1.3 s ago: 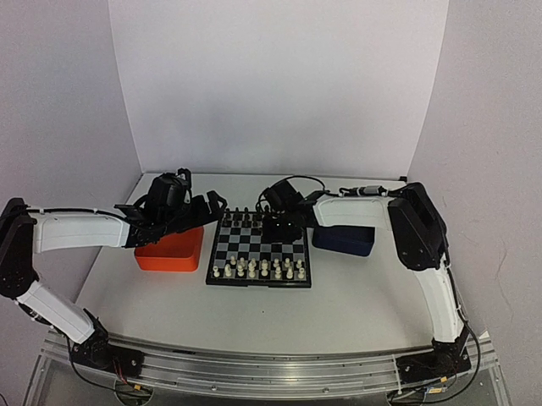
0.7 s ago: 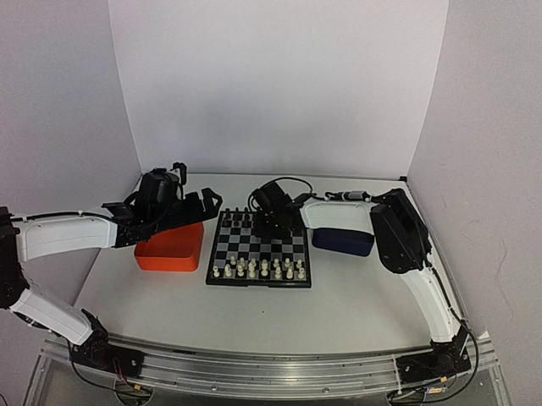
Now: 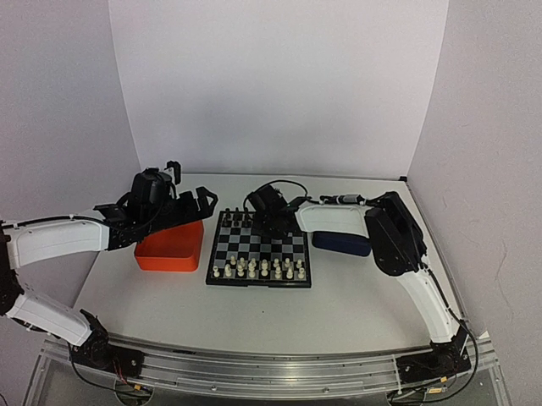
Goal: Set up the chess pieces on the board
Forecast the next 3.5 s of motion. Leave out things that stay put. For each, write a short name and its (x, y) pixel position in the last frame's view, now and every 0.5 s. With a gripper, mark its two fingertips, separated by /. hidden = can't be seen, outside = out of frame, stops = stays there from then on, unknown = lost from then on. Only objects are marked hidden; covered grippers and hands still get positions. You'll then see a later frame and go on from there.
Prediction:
white chess pawn: hidden hidden hidden (251, 211) hidden (253, 262) stops
robot's left gripper: (187, 208)/(215, 199) (185, 213)/(214, 204) (188, 213)/(216, 204) (232, 204)/(243, 203) (241, 204)/(245, 204) (210, 210)/(232, 202) (169, 212)/(195, 196) (110, 219)/(132, 199)
robot's right gripper: (261, 227)/(270, 229) (263, 228)/(267, 229) (273, 240)/(276, 240) (253, 211)/(255, 210) (252, 215)/(252, 215) (250, 252)/(260, 244) (318, 220)/(341, 222) (399, 237)/(427, 245)

